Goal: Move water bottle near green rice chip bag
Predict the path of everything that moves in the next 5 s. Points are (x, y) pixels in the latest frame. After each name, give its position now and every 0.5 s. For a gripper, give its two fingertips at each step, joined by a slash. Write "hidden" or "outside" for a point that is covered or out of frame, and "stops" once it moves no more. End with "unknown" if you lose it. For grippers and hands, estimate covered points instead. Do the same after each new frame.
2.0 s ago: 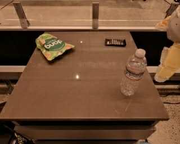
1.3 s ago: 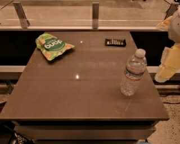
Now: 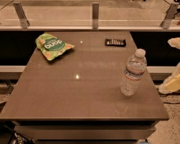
clear water bottle: (133, 74) (133, 74) (133, 74) (133, 74) (133, 74) (133, 74) (133, 74) (133, 72) (133, 70) (132, 71) (131, 68)
robot gripper: (160, 89)/(169, 42) (150, 89)/(163, 43) (143, 89)/(158, 45) (137, 89)/(153, 46) (133, 89)/(150, 49) (130, 87)/(145, 50) (126, 82)/(141, 51) (124, 73)/(135, 56) (124, 71)/(133, 57) (124, 71)/(132, 57) (123, 68)/(131, 53)

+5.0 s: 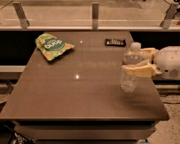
clear water bottle: (131, 68) (129, 55) (123, 46) (116, 38) (108, 30) (103, 29) (96, 31) (88, 35) (82, 39) (76, 42) (71, 43)
robot gripper: (123, 68)/(131, 53) (119, 56)/(128, 40) (114, 47)/(122, 31) (106, 39)/(115, 23) (99, 32)/(107, 16) (95, 30)/(102, 15) (89, 30)/(96, 17) (81, 35)/(87, 22) (74, 39)/(80, 27) (68, 42)/(73, 30) (64, 43)/(69, 31)

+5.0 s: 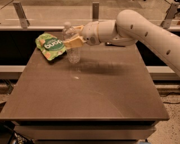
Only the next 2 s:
robot gripper: (64, 43)/(69, 31) (63, 43)/(69, 31) (63, 42)/(68, 31) (61, 45)/(69, 29) (60, 53)/(73, 23)

